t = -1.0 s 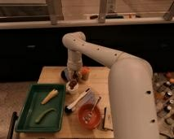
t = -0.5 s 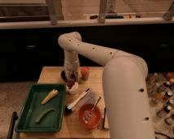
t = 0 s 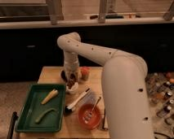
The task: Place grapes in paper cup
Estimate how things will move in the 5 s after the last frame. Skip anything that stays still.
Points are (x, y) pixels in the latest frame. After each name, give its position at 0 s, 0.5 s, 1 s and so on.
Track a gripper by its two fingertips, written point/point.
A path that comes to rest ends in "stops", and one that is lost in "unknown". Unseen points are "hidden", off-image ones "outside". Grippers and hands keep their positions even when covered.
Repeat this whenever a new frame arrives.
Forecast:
bunch of red grapes: (71, 82) (72, 83) (72, 83) (73, 84) (73, 85) stops
robot's right gripper: (73, 83)/(72, 83) (75, 83)/(70, 83) (81, 82)/(65, 83) (82, 81)/(63, 82) stops

